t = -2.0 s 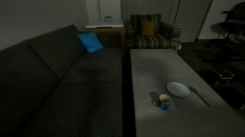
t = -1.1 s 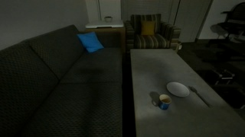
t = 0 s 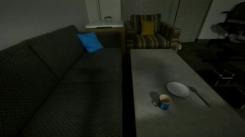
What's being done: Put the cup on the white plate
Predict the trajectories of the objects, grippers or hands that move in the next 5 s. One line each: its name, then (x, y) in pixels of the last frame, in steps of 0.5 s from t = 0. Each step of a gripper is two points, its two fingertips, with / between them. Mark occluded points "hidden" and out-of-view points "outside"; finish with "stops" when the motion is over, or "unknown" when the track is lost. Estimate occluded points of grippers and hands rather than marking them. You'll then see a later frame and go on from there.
black robot gripper: outside outside outside outside outside outside outside outside (198, 61)/(218, 72) (176, 66)/(199, 76) (164, 76)/(185, 86)

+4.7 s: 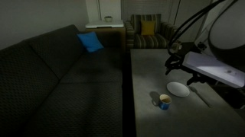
blue cup: (165, 102) (165, 102) (165, 102) (163, 102) (161, 100) stops
black robot gripper: (167, 75)/(188, 85) (163, 77)/(183, 87) (158, 89)/(179, 97) (153, 95)/(172, 101) (148, 96)/(165, 101) (148, 93)/(165, 98) (150, 91)/(167, 96) (148, 90)/(165, 95) (146, 92)/(162, 95) (149, 97)/(165, 95) (155, 101)/(169, 96)

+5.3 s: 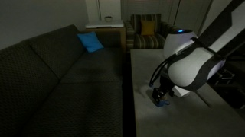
blue cup: (161, 99) (161, 99) (160, 99) (160, 99) (160, 99) (159, 99) (159, 98) (160, 98) (160, 98) (163, 98) (165, 96)
black robot gripper: (158, 104)/(172, 97) (161, 105)/(171, 96) (164, 105)/(171, 95) (163, 108)/(170, 98) (163, 109)/(169, 100) (164, 109)/(169, 101) (165, 106)/(166, 101) (166, 104)/(166, 101) (167, 104)/(167, 101) (170, 104)/(170, 101) (173, 102)/(172, 99)

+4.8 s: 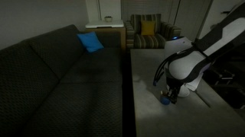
blue cup: (165, 97) (165, 94) (162, 87) (167, 79) (178, 80) (181, 84) (179, 85) (178, 84) (178, 85) (179, 86) (180, 87)
black robot gripper: (173, 104)/(173, 100) (171, 100)/(172, 98) (167, 93)/(168, 91) (171, 86)/(173, 85) (181, 87)/(183, 86) (184, 91)/(186, 90) (181, 93)/(183, 92) (179, 91)/(182, 90) (180, 92)/(182, 91) (181, 94)/(184, 92) (183, 94)/(185, 93)

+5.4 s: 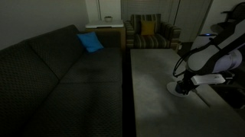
black robot gripper: (184, 94)/(186, 93) (183, 95)/(185, 94) (181, 95)/(184, 94) (181, 95)/(183, 94) (182, 95)/(184, 94) (183, 95)/(185, 94) (182, 95)/(184, 94) (182, 95)/(184, 94) (181, 95)/(186, 94) (178, 95)/(188, 94) (175, 94)/(191, 93)

